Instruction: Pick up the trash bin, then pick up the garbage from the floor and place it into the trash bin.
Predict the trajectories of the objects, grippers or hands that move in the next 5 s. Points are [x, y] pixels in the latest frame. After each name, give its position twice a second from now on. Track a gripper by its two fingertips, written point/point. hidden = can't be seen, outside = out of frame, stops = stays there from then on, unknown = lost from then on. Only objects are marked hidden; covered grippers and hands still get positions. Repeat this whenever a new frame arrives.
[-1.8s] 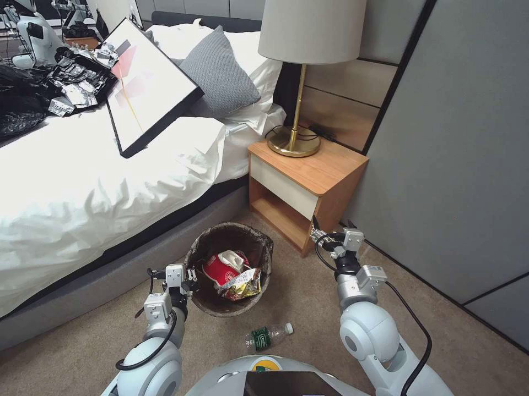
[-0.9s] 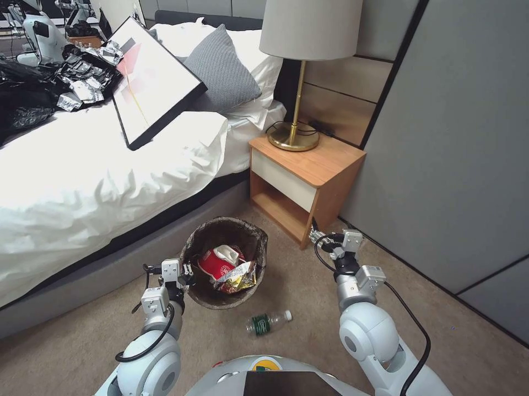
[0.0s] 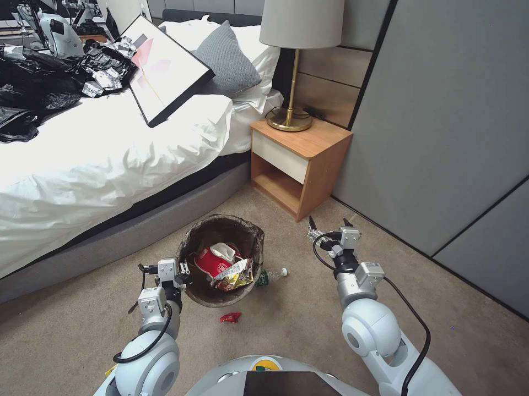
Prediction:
dark lined trash bin: [220, 261] [217, 261] [215, 257] [213, 256] [211, 255] [211, 253] stops
robot's left gripper: [186, 252]/[186, 252] [182, 251]/[182, 251] [179, 249]/[180, 249] [177, 250]/[177, 249] [175, 248]/[175, 247] [176, 246]/[176, 246] stops
robot's right gripper: [347, 220]/[314, 216] [326, 219]/[298, 226] [312, 223]/[292, 241] [281, 235]/[270, 259] [264, 255]/[257, 282] [271, 265]/[264, 290] [282, 265]/[275, 289] [287, 261]/[280, 283] [280, 254]/[273, 276] [266, 252]/[258, 274] [263, 256]/[256, 275]

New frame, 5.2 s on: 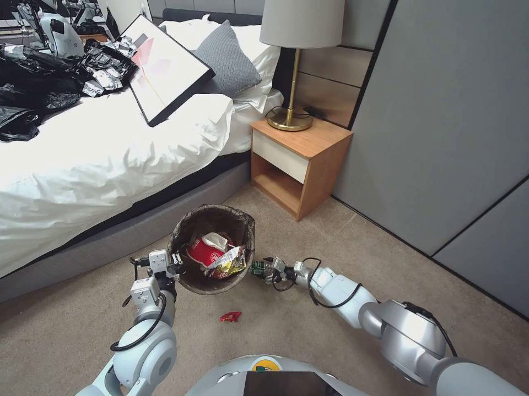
dark lined trash bin: [211, 249] [211, 248] [214, 251] [216, 255] [219, 260] [221, 261] [221, 259] stops
clear plastic bottle with green label: [264, 269] [264, 266] [277, 224] [295, 180] [284, 161] [243, 190] [221, 228] [216, 236] [213, 243] [210, 260] [207, 276]
robot's left gripper: [176, 242]/[176, 242] [176, 242]/[177, 242] [179, 243]/[179, 243] [181, 246]/[181, 246] [185, 251]/[185, 251] stops
robot's right gripper: [262, 258]/[255, 275] [261, 260]/[258, 267] [271, 229]/[266, 234] [293, 192]/[286, 195] [297, 148]/[287, 151] [239, 193]/[230, 199] [222, 231]/[214, 238] [218, 235]/[209, 243] [223, 226]/[200, 245] [245, 194]/[215, 212] [303, 171]/[271, 179]

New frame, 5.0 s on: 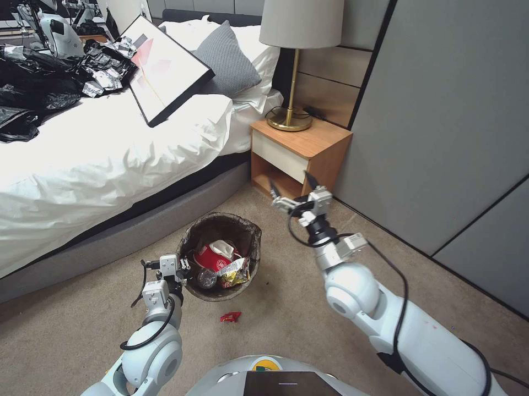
small red wrapper: [231, 317] [231, 317] [231, 317] [239, 315] [252, 313] [266, 314] [283, 317] [299, 320] [308, 324] [315, 327] [317, 328]
robot's right gripper: [303, 171]/[271, 179] [346, 195]/[312, 196] [342, 206]/[309, 207] [337, 210]/[304, 211] [339, 211]/[306, 211] [338, 210]/[306, 210] [337, 210]/[305, 210] [337, 210]/[305, 210] [337, 210]/[305, 210] [337, 212]/[306, 215] [326, 246]/[301, 255]

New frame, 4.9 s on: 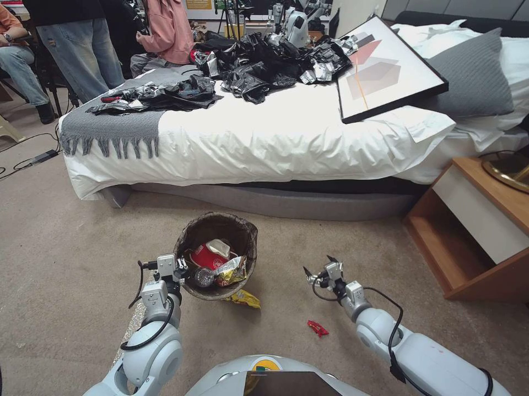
robot's right gripper: [326, 238]/[300, 246] [325, 270]/[304, 284] [320, 288]/[301, 304] [318, 298]/[299, 315] [319, 301]/[300, 318] [314, 309]/[295, 329] [315, 317]/[295, 336] [318, 317]/[298, 335] [314, 318]/[298, 331] [311, 330]/[307, 334] [312, 338]/[312, 338]

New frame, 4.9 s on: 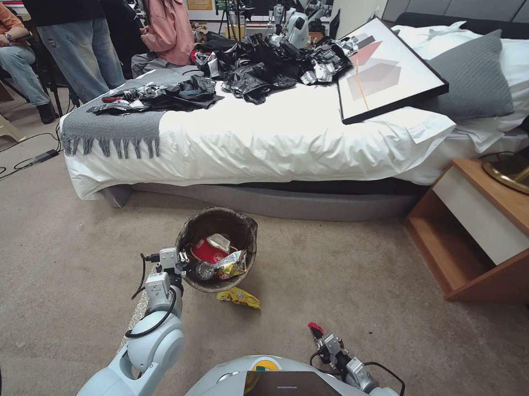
dark lined trash bin: [217, 250] [216, 249] [217, 250] [221, 256] stops
small red wrapper: [317, 331] [317, 326] [308, 309] [299, 295] [299, 261] [303, 227] [308, 194] [277, 203] [247, 211] [232, 234] [230, 265]
robot's left gripper: [182, 241]/[182, 241] [181, 241]/[181, 241] [183, 241]/[183, 241] [188, 247]/[188, 247] [189, 248]/[189, 248] [189, 248]/[189, 248] [191, 250]/[191, 250] [193, 250]/[193, 250] [193, 249]/[193, 249] stops
robot's right gripper: [311, 338]/[311, 338] [312, 338]/[312, 338] [303, 320]/[303, 320] [292, 294]/[292, 294] [296, 258]/[295, 259] [304, 231]/[304, 231] [307, 193]/[307, 193] [276, 181]/[276, 181] [248, 212]/[248, 212] [232, 236]/[232, 236] [229, 236]/[224, 242]

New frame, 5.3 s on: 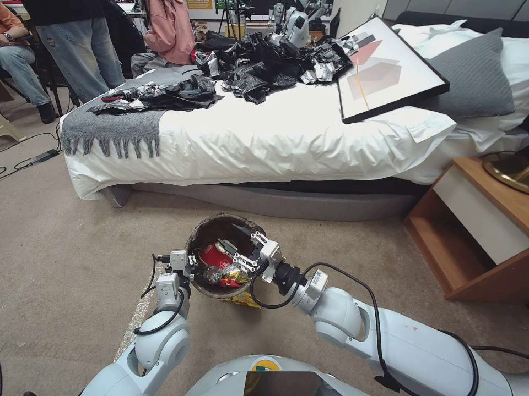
dark lined trash bin: [224, 256] [223, 255] [219, 254] stops
small red wrapper: [229, 283] [227, 282] [222, 281] stops
robot's left gripper: [192, 245]/[192, 245] [190, 245]/[190, 245] [186, 244]/[186, 244] stops
robot's right gripper: [234, 229]/[221, 243] [279, 188]/[249, 205] [334, 191]/[303, 196] [348, 218]/[316, 222] [341, 223]/[309, 227] [338, 224]/[307, 229] [335, 223]/[305, 228] [332, 228]/[303, 234] [328, 242]/[303, 252] [318, 260]/[298, 276] [304, 274]/[285, 292]

